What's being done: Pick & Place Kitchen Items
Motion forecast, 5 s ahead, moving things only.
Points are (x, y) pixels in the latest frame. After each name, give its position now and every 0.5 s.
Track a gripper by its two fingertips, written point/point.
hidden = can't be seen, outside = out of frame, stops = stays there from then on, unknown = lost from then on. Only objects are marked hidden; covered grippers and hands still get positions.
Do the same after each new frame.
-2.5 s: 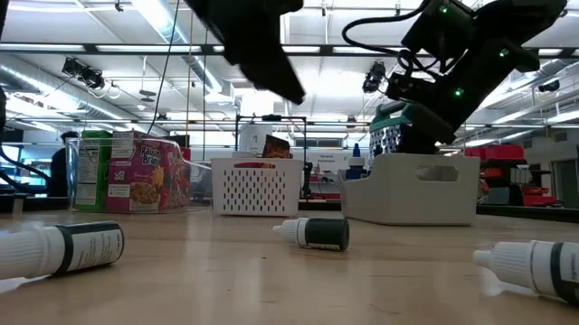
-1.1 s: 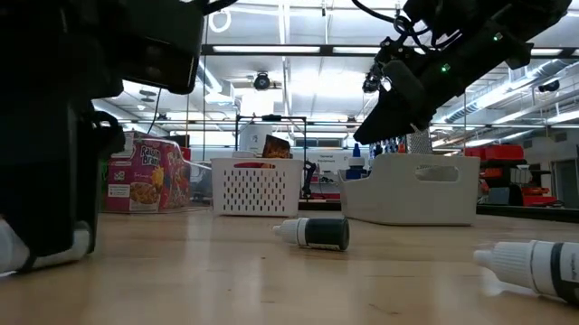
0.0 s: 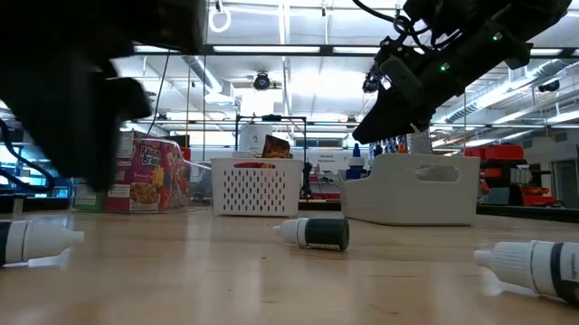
dark dropper bottle with white cap: (16, 243) (16, 243) (10, 243) (21, 241) (24, 240) (24, 240) (22, 240) (21, 240) (141, 191) (251, 150) (301, 95)
robot's left gripper: (89, 201)/(55, 189) (36, 202)/outside outside outside outside outside (3, 285)/outside (10, 283)/outside (115, 215)/(105, 212) (245, 173)/(248, 174) (291, 105)/(296, 103)
robot's right gripper: (353, 137)/(358, 141) (353, 138)/(359, 141) (354, 138)/(360, 142) (350, 133)/(356, 137) (332, 100)/(339, 110) (332, 100)/(339, 109) (332, 100)/(339, 109) (332, 100)/(339, 109) (332, 100)/(339, 109) (326, 85)/(332, 93) (334, 103)/(334, 105)

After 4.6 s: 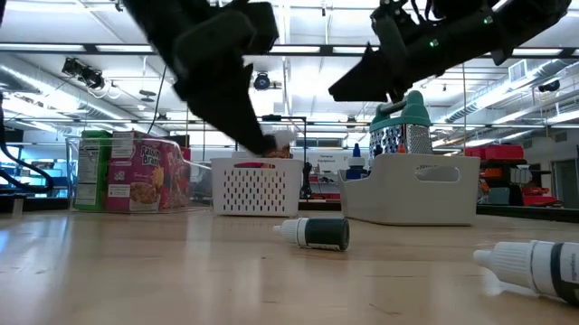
dark dropper bottle with white cap: (273, 142) (309, 88) (325, 75) (325, 75) (326, 76) (328, 95) hidden hidden hidden hidden hidden
robot's left gripper: (258, 159)/(262, 158) (302, 97)/(307, 95) (315, 91)/(320, 88) (314, 90)/(319, 87) (316, 90)/(322, 88) (314, 85)/(324, 82) (313, 87)/(323, 84) (313, 88)/(324, 83) (320, 87)/(325, 74) (280, 114)/(271, 101) (290, 184)/(275, 180)
robot's right gripper: (328, 90)/(333, 96) (338, 98)/(333, 101) (337, 75)/(328, 78) (335, 60)/(327, 64) (330, 68)/(328, 69) (340, 113)/(339, 112) (392, 172)/(391, 169) (390, 173)/(388, 168) (359, 142)/(359, 137) (353, 135)/(353, 132) (352, 133)/(353, 131)

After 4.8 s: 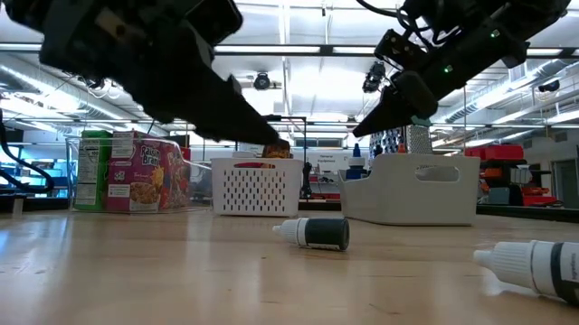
dark green dropper bottle: (314, 233) (314, 233) (317, 232) (317, 151) (311, 94) (316, 70) (322, 59) (326, 60) (326, 61) (327, 69) hidden
robot's left gripper: (273, 142)/(261, 131) (308, 226)/(293, 232) (308, 261)/(302, 267) (313, 164)/(315, 168) (304, 98)/(307, 101) (312, 63)/(317, 66) (312, 64)/(317, 67) (317, 65)/(322, 68) (317, 66)/(322, 69) (309, 83)/(319, 87) (303, 100)/(314, 103)
robot's right gripper: (353, 134)/(354, 132) (350, 131)/(351, 130) (347, 125)/(348, 124) (332, 77)/(329, 84) (334, 40)/(327, 53) (331, 42)/(325, 56) (327, 46)/(324, 61) (327, 45)/(324, 62) (326, 50)/(324, 60) (330, 67)/(329, 77) (392, 137)/(394, 140)

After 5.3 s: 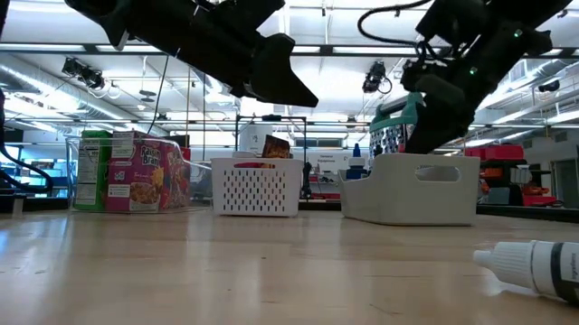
robot's left gripper: (303, 103)/(314, 105) (303, 103)/(314, 106) (313, 115)/(322, 114) (311, 126)/(317, 125) stops
robot's right gripper: (402, 157)/(405, 158) (386, 165)/(391, 166) (367, 95)/(358, 110) outside/(463, 26) outside outside outside (574, 145)/(566, 147) (446, 94)/(443, 94) (377, 129)/(377, 129) (372, 167)/(373, 167)

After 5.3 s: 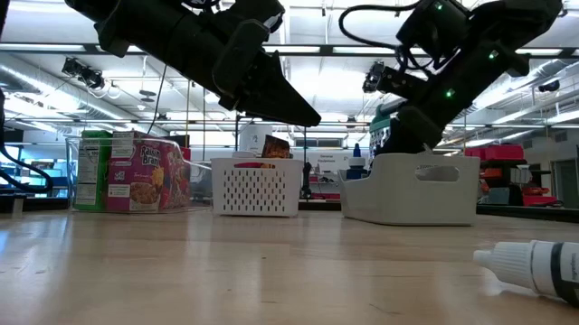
robot's left gripper: (310, 127)/(317, 125) (310, 126)/(317, 125) (313, 127)/(319, 125) (313, 126)/(319, 123) (313, 126)/(319, 124) (313, 126)/(319, 124) (313, 126)/(319, 124) (313, 127)/(320, 123) (313, 127)/(320, 123) (313, 127)/(320, 123) (343, 102)/(346, 87)
robot's right gripper: (371, 167)/(373, 165) (371, 84)/(367, 89) (459, 41)/(431, 58) outside outside outside (399, 118)/(390, 106) (353, 142)/(354, 137) (367, 172)/(368, 167) (363, 148)/(364, 141) (375, 61)/(376, 66)

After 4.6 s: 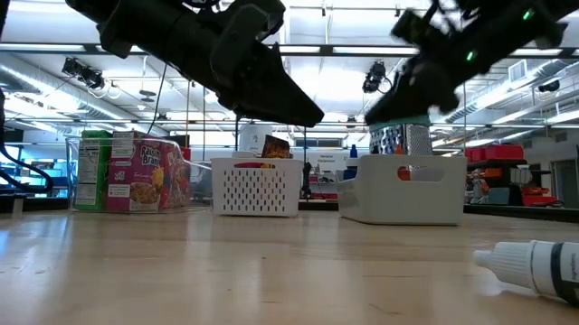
dark dropper bottle with white cap: (550, 270) (550, 270) (557, 276) (564, 280) (571, 274) (577, 268) (577, 267) (577, 266) (576, 266) (568, 265) (451, 138)
robot's left gripper: (313, 127)/(320, 122) (362, 96)/(364, 77) (527, 192)/(522, 169) (563, 263)/(556, 258) (509, 249)/(512, 254) (434, 151)/(438, 153) (329, 20)/(330, 15) outside outside stops
robot's right gripper: (364, 127)/(365, 122) (376, 64)/(376, 68) (379, 77)/(378, 78) (379, 78)/(379, 79) (380, 78)/(379, 79) outside/(435, 17) (489, 52)/(441, 73) outside/(534, 175) outside/(526, 283) outside/(533, 307) (448, 165)/(406, 142)

